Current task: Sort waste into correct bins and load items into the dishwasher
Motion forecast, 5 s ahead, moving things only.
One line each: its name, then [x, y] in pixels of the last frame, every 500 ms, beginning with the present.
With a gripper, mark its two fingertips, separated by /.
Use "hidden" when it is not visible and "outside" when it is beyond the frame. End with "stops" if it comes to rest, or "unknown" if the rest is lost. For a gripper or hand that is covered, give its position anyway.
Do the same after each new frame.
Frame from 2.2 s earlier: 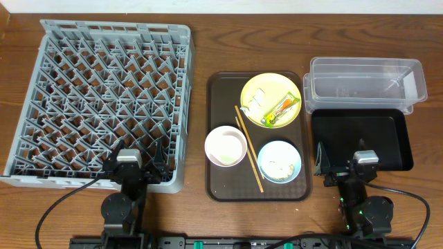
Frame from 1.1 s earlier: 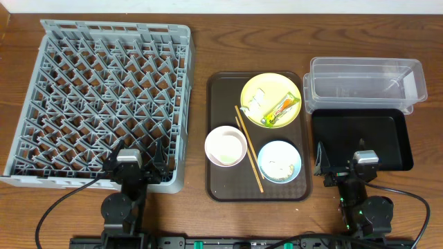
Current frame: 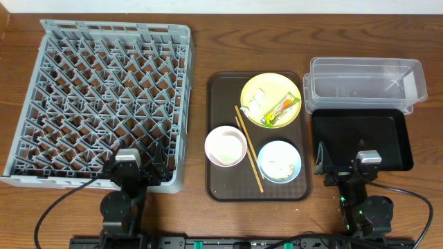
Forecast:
yellow-green snack wrapper: [280, 110] [280, 110] [280, 110] [280, 110] [280, 110] [282, 111] [329, 95] [345, 88] [341, 86] stops
robot's right gripper: [322, 143]/[358, 142] [326, 130]/[363, 131] [308, 87]/[343, 90] [269, 96]/[301, 97] [268, 105]/[294, 113] [278, 114]/[278, 114] [313, 72]/[313, 72] [344, 62]/[358, 74] [280, 65]/[302, 70] [249, 99]/[268, 100] [257, 107]/[259, 107]

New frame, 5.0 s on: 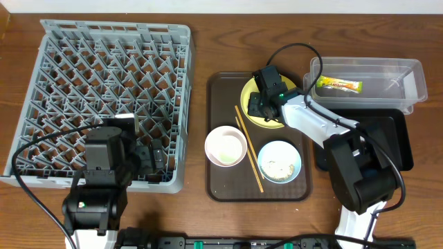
crumpled white tissue: hidden hidden [339, 85] hidden [354, 102] [354, 102] [354, 102] hidden hidden hidden [354, 102]
light blue bowl: [279, 162] [279, 162] [279, 162] [279, 162] [279, 162] [279, 162] [281, 160] [296, 153] [317, 142] [338, 132] [339, 129]
rice food scraps: [280, 168] [280, 168] [280, 168] [280, 168] [280, 168] hidden hidden hidden hidden [340, 138] [343, 138]
robot's right gripper: [257, 107]/[259, 107] [313, 62]/[317, 64] [340, 66]/[359, 76] [288, 121]/[313, 121] [255, 157]/[273, 153] [249, 164]/[261, 162] [258, 162]/[258, 162] [269, 156]/[269, 156] [294, 130]/[294, 130] [322, 121]/[322, 121] [332, 119]/[332, 119]

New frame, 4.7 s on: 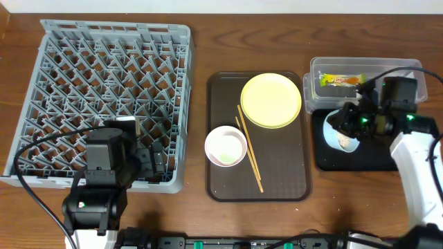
light blue bowl: [342, 131] [336, 129] [342, 125] [360, 120] [357, 125] [353, 133] [331, 123] [298, 102] [269, 88] [266, 97] hidden
rice food scraps: [343, 138] [343, 137] [347, 142] [350, 142] [355, 142] [358, 141] [359, 140] stops
robot's right gripper: [329, 119]/[329, 119] [332, 117]/[332, 117] [347, 113]/[347, 113] [370, 109]/[370, 109] [374, 113]/[374, 113] [363, 117]/[363, 117] [358, 115]/[358, 115] [303, 104]/[303, 104] [255, 106]/[255, 106] [249, 117]/[255, 114] [237, 121]/[249, 114]

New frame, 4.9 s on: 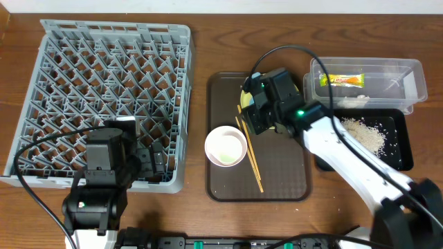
white cup: [226, 147] [229, 142] [233, 138] [242, 108] [238, 93] [235, 96] [236, 99] [236, 101] [235, 102] [233, 103] [230, 105]
robot's left gripper: [128, 135]/[164, 136] [128, 135]/[164, 136] [128, 135]/[164, 136] [154, 114]/[186, 120] [202, 88]/[216, 107] [225, 89]/[232, 116] [237, 91]/[242, 119] [240, 91]/[244, 119] [240, 91]/[244, 120] [244, 91]/[248, 120] [244, 92]/[249, 117]
robot's right gripper: [240, 117]/[254, 109] [231, 146]/[239, 142] [238, 149]/[238, 149] [261, 91]/[261, 91] [245, 90]/[245, 90] [242, 93]/[242, 93] [241, 96]/[241, 96] [240, 98]/[240, 98] [239, 98]/[239, 98] [235, 102]/[235, 102] [235, 102]/[235, 102]

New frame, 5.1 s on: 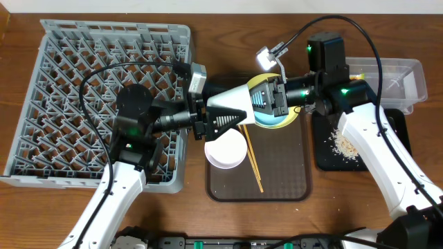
white cup: [230, 105] [213, 98] [173, 96] [136, 113] [120, 138] [122, 144] stops
pale pink bowl: [226, 147] [226, 147] [226, 147] [226, 147] [226, 147] [226, 147] [226, 147] [226, 147] [226, 147] [226, 147] [225, 138]
robot's left gripper: [244, 93]/[249, 117] [221, 83]/[228, 104] [170, 83]/[187, 88] [120, 106]/[146, 100] [104, 127]/[131, 119] [113, 135]/[138, 128] [108, 124]/[141, 114] [183, 105]/[216, 112] [242, 130]/[267, 146] [244, 148]/[258, 160] [247, 152]/[248, 153]
robot's right gripper: [236, 102]/[236, 102] [240, 103]/[246, 102] [268, 108]/[280, 108] [295, 110]/[308, 111] [316, 114]/[330, 116] [316, 116]/[331, 117] [313, 116]/[334, 118] [318, 116]/[341, 119] [332, 117]/[355, 123] stops

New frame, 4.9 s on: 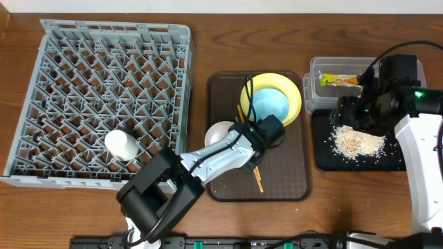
light blue bowl: [269, 107] [269, 107] [269, 107] [269, 107] [269, 107] [269, 107] [269, 107] [269, 107] [265, 105] [258, 102] [252, 99]
pale pink bowl: [225, 141] [226, 124] [186, 89] [167, 92] [153, 97] [147, 104] [141, 110] stops
yellow plate: [271, 100] [271, 100] [271, 100] [271, 100] [271, 100] [271, 100] [271, 100] [271, 100] [268, 98] [263, 95] [258, 92]
robot's left gripper: [247, 152]/[248, 153] [254, 136]/[255, 137] [207, 92]/[209, 92] [166, 77]/[167, 77] [152, 79]/[152, 79] [135, 93]/[137, 88] [119, 106]/[129, 93] [138, 77]/[166, 75] [233, 66]/[263, 81] [278, 97]/[299, 117] [267, 108]/[277, 117]
robot's right gripper: [331, 117]/[355, 123] [332, 117]/[355, 124] [332, 117]/[355, 124] [331, 117]/[355, 124] [331, 118]/[355, 125] [331, 118]/[355, 125] [331, 118]/[355, 125] [344, 121]/[371, 130] [347, 123]/[375, 133] stops

